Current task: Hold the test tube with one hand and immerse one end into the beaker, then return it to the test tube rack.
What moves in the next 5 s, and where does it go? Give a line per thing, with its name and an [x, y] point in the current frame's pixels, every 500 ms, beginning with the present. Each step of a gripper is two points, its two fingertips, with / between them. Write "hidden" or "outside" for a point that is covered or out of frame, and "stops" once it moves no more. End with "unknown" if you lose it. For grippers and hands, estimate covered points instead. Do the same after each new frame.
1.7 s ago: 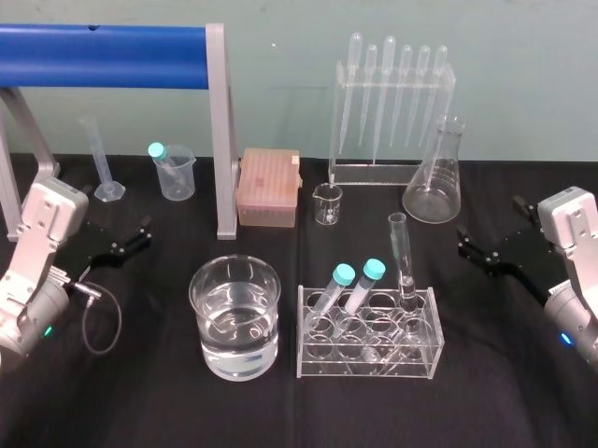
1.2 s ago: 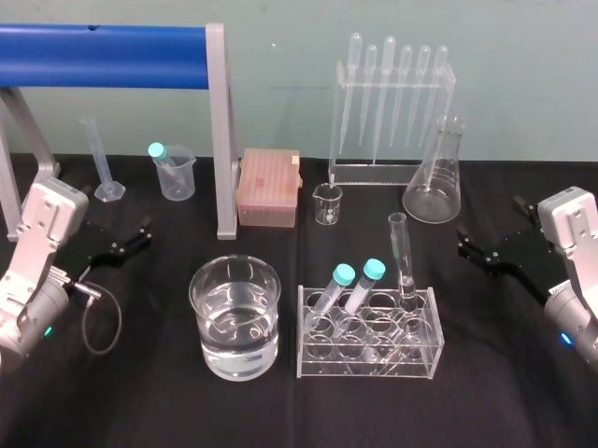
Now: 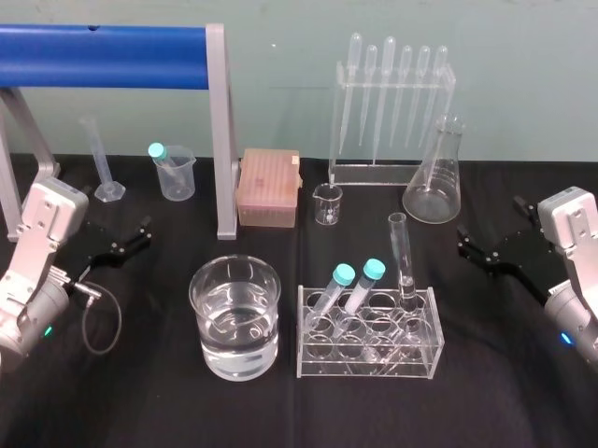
glass test tube: [405, 285] [405, 285] [405, 285] [405, 285] [405, 285] [405, 285] [405, 285] [406, 284] [407, 283] [413, 259] [424, 199]
robot's right gripper: [459, 225]/[511, 200] [458, 150]/[506, 130] [399, 191]/[435, 150] [374, 233]/[406, 194] [369, 244]/[400, 206] [368, 245]/[399, 206] [370, 241]/[396, 209] [378, 232]/[390, 217] [382, 230]/[389, 221] [390, 206]/[397, 198] [423, 124]/[431, 115]

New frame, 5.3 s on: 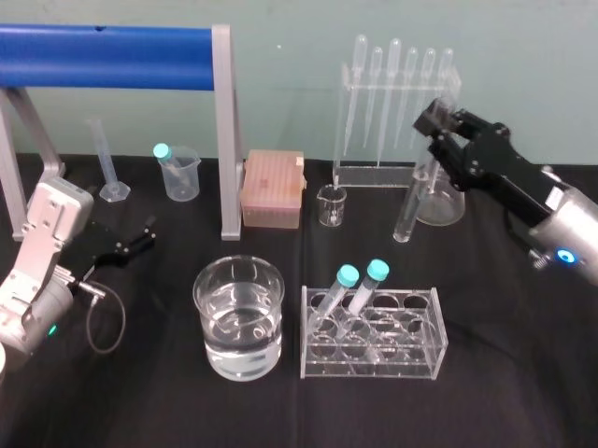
glass test tube: [421, 171] [415, 178] [413, 178] [411, 177] [372, 167] [291, 158] [258, 201] [226, 245] [227, 265] [228, 271] [228, 271]
robot's right gripper: [416, 111]/[423, 104] [404, 122]/[411, 115] [404, 122]/[412, 115] [405, 122]/[412, 115] [389, 101]/[395, 93] [268, 94]/[269, 82] [216, 160]/[215, 147] [196, 199]/[196, 187] [192, 231]/[192, 220] [192, 237]/[193, 226] [193, 237]/[193, 226]

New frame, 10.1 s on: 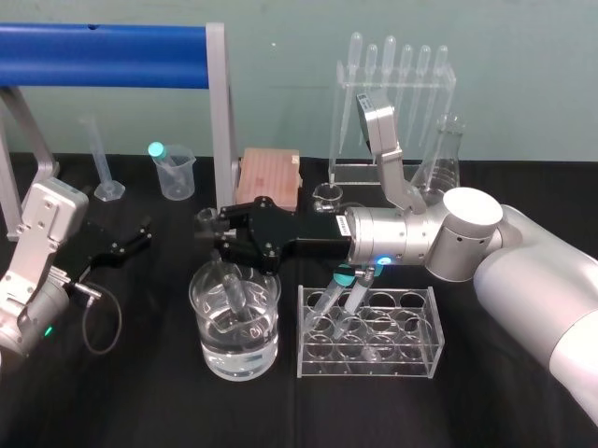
glass test tube: [228, 271] [229, 261] [267, 219] [328, 161] [413, 177] [430, 202] [430, 224] [426, 243] [421, 257] [417, 267] [413, 274]
robot's right gripper: [193, 237]/[193, 226] [193, 236]/[193, 225] [212, 180]/[211, 167] [300, 98]/[301, 83] [413, 117]/[418, 106] [425, 154]/[430, 145] [418, 167]/[423, 158] [409, 182]/[414, 174] [397, 212]/[401, 204] [389, 220]/[394, 212] [389, 220]/[394, 211]

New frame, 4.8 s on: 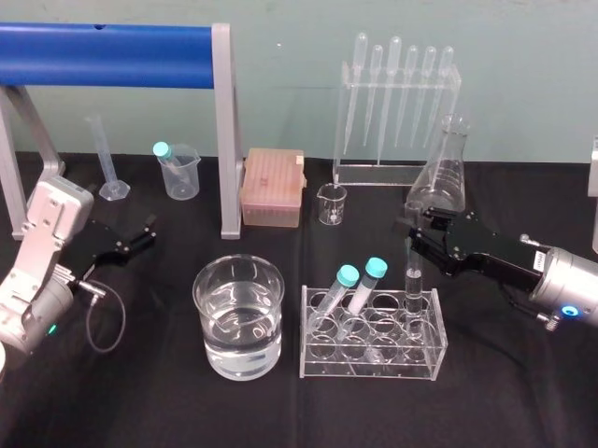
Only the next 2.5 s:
robot's right gripper: [390, 220]/[394, 212] [384, 224]/[395, 205] [382, 231]/[401, 197] [453, 121]/[501, 82] [447, 196]/[489, 178] [440, 211]/[480, 194]

